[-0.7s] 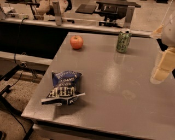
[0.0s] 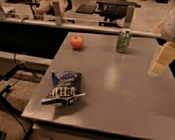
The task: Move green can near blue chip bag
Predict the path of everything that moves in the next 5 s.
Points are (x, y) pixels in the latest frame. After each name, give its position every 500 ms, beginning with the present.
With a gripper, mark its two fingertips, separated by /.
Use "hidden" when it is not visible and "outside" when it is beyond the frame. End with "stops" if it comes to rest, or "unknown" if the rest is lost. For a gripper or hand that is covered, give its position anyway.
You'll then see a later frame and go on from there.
green soda can: (124, 41) (124, 41) (124, 41) (124, 41) (124, 41) (124, 41) (124, 40) (123, 40) (122, 41) (118, 43) (110, 48)
robot gripper: (152, 74)/(152, 31) (147, 65)/(149, 30) (141, 55)/(146, 29) (135, 47)/(142, 28) (130, 45)/(136, 27) (124, 43)/(131, 27) (122, 42)/(126, 30) (120, 42)/(122, 33) (119, 42)/(121, 34) (116, 45)/(118, 36) (109, 52)/(110, 40)

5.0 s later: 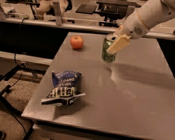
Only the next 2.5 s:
green soda can: (110, 48) (104, 53) (98, 58) (94, 62) (93, 63) (93, 64)
robot gripper: (109, 52)/(110, 40) (103, 57)/(104, 45) (98, 62)/(98, 49) (94, 66)/(93, 52) (95, 70)/(91, 50) (97, 72)/(90, 48)

